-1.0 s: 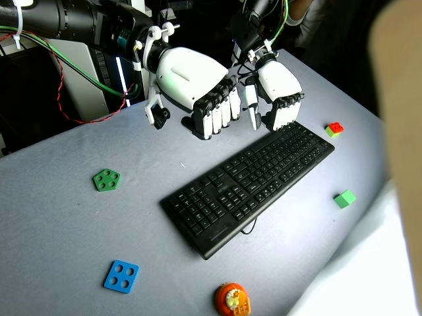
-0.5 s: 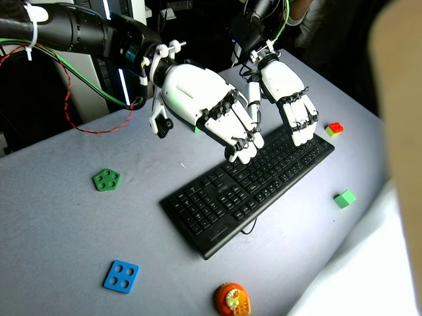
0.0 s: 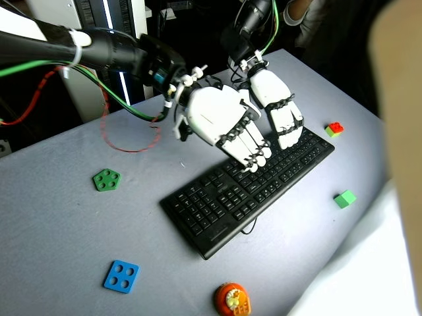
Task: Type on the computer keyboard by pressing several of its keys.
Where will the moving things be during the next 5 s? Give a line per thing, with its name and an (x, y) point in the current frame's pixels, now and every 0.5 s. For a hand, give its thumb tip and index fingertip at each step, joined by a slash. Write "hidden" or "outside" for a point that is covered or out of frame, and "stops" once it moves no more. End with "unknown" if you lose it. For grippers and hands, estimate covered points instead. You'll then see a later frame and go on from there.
left white robot hand: (258, 120)/(268, 156) (264, 133)/(274, 167) (266, 134)/(268, 165) (263, 134)/(260, 162) (264, 133)/(263, 160) (265, 133)/(262, 161) (265, 134)/(260, 161) (265, 134)/(258, 162) (257, 130)/(247, 165) (242, 125)/(230, 165) (236, 123)/(226, 162)
right white robot hand: (250, 122)/(284, 148) (247, 122)/(282, 151) (245, 124)/(276, 153) (246, 125)/(278, 152) (247, 126)/(279, 153) (249, 126)/(281, 153) (253, 126)/(283, 153) (256, 126)/(286, 153) (261, 135)/(292, 156) (264, 145)/(297, 159) (265, 149)/(300, 161)

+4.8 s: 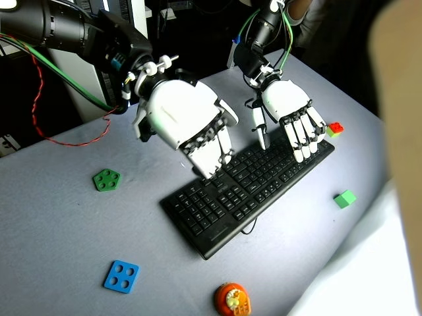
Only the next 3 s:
left white robot hand: (235, 124)/(226, 163) (236, 122)/(227, 161) (237, 121)/(228, 160) (238, 120)/(229, 159) (239, 119)/(229, 160) (239, 119)/(227, 155) (239, 119)/(224, 145)
right white robot hand: (265, 149)/(299, 161) (265, 148)/(300, 160) (266, 148)/(300, 158) (262, 143)/(298, 157) (253, 133)/(292, 156) (249, 125)/(284, 146) (246, 118)/(273, 130)

